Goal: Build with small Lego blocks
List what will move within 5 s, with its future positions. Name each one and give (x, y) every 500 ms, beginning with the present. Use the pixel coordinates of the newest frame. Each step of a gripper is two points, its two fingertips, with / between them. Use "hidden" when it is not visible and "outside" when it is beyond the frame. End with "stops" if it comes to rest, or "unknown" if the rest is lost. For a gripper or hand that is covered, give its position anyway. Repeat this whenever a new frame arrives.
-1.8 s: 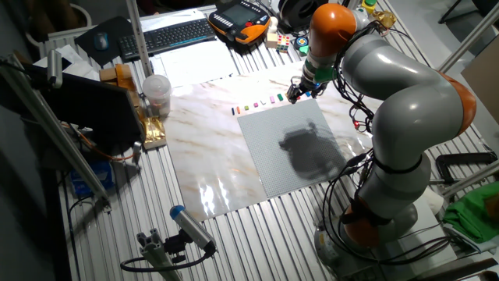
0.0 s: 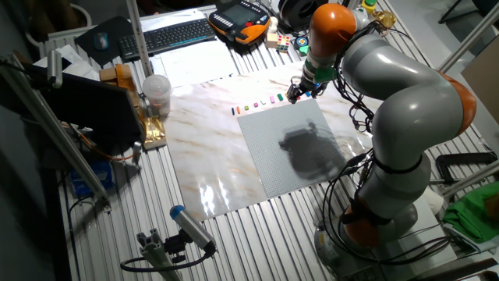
robot gripper: (293, 102)/(314, 97) (296, 101)/(310, 97) (299, 100)/(306, 97) (300, 99)/(304, 95) (302, 100)/(303, 95) stops

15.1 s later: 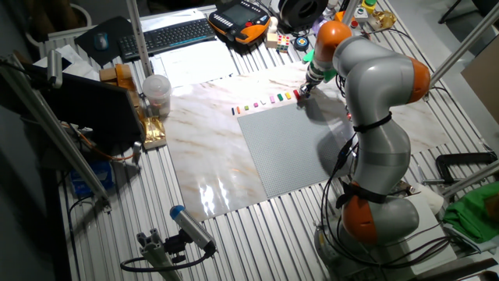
blue Lego brick: (306, 92) (306, 92) (306, 92) (307, 92) (308, 96) (310, 100) stops
robot gripper: (307, 95)/(304, 91) (307, 95)/(304, 91) (307, 95)/(305, 91) (308, 95)/(306, 91) (309, 99)/(307, 94) (310, 103)/(308, 97) stops

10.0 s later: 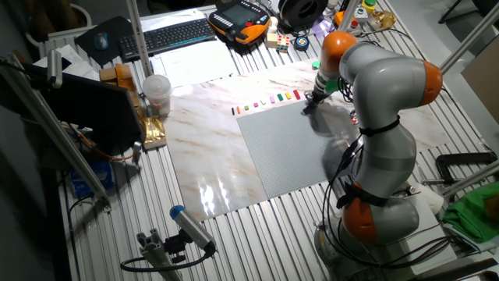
robot gripper: (312, 105)/(310, 101) (312, 105)/(310, 101) (312, 105)/(310, 101) (308, 100)/(306, 95) (302, 99)/(300, 95) (297, 99)/(295, 95) stops

